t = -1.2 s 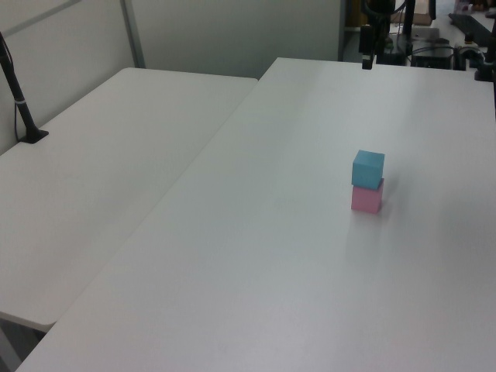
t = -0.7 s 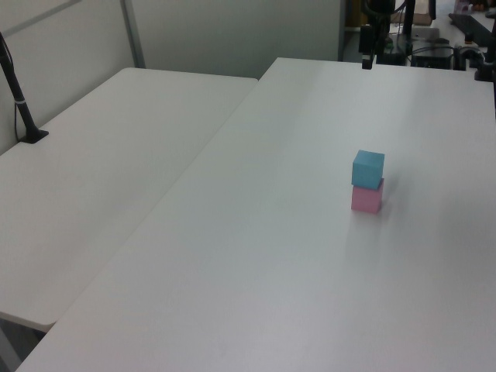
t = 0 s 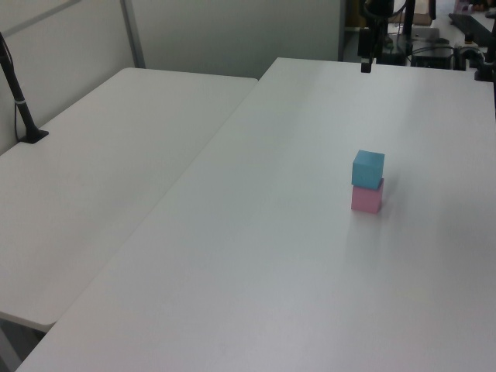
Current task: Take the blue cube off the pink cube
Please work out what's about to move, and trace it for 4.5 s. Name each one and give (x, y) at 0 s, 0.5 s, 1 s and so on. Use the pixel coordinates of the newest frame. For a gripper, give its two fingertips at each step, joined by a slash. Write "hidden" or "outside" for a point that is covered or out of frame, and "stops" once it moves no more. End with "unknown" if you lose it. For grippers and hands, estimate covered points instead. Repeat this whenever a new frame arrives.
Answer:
blue cube: (368, 170) (368, 170) (368, 169) (369, 168) (368, 170) (367, 168) (356, 157) (296, 176) (283, 208) (283, 208)
gripper: (378, 58)/(367, 72) (371, 94)/(366, 111) (371, 152)/(365, 174) (373, 152)/(367, 175) (369, 145)/(363, 168) (375, 154)/(370, 178) (366, 148)/(363, 162) (303, 173)/(298, 186) (291, 196)/(284, 219) (334, 89)/(322, 107)

